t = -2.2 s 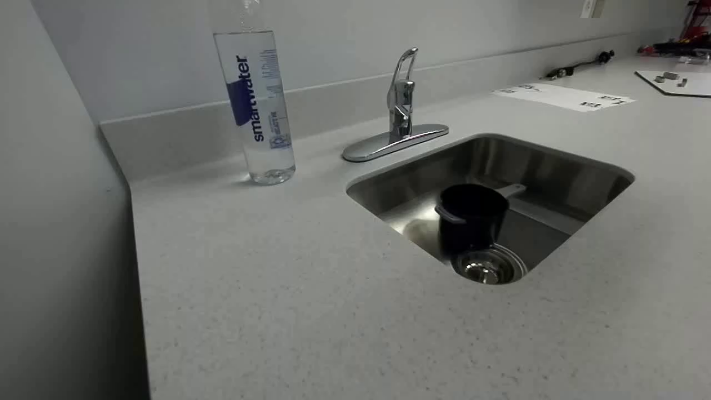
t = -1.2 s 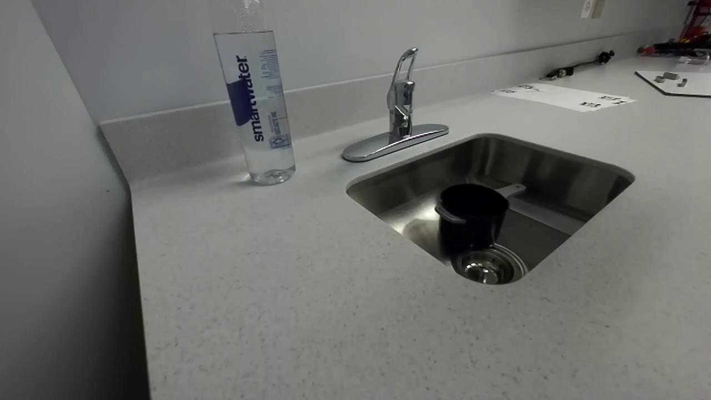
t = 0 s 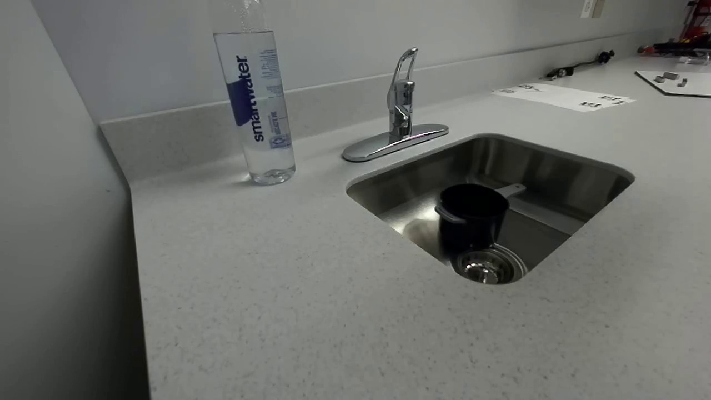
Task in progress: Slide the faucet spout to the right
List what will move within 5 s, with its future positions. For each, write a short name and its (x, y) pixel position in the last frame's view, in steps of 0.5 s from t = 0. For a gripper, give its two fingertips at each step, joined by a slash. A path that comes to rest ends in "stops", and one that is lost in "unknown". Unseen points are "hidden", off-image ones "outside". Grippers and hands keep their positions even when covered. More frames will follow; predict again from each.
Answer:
gripper: outside outside outside outside outside (651, 14)/(647, 15) (588, 20)/(578, 20) (533, 14)/(517, 12) (522, 11)/(504, 8) (518, 27)/(500, 27) (481, 48)/(459, 50)

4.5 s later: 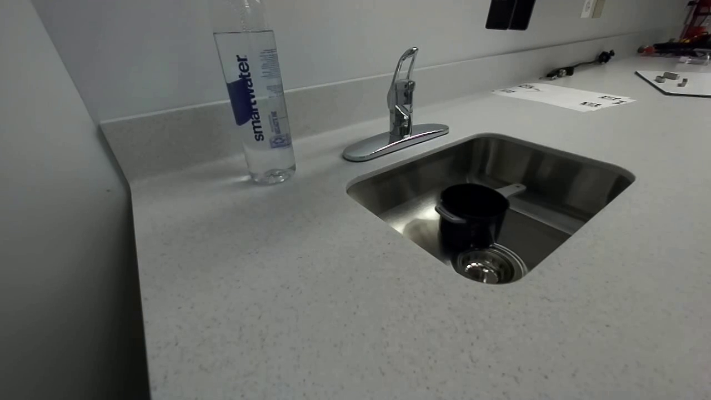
chrome faucet spout: (404, 102) (404, 102) (404, 102) (404, 102) (404, 102) (404, 102) (404, 102) (412, 100) (432, 96) (451, 93) (466, 91)
gripper: (517, 29)/(498, 29) (478, 49)/(455, 52) (430, 47)/(402, 48) (391, 56)/(360, 60) (374, 86)/(343, 94) (370, 97)/(338, 106) (373, 101)/(341, 110) (387, 105)/(355, 113) (407, 103)/(378, 112) (429, 101)/(399, 109) (454, 94)/(421, 101)

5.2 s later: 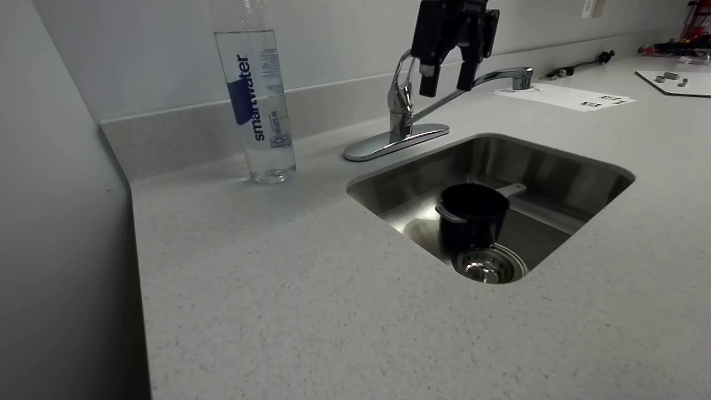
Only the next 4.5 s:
gripper: (463, 91)/(429, 97) (482, 89)/(446, 96) (496, 90)/(458, 96) (499, 81)/(460, 87) (508, 61)/(468, 67) (501, 46)/(461, 49) outside outside outside outside

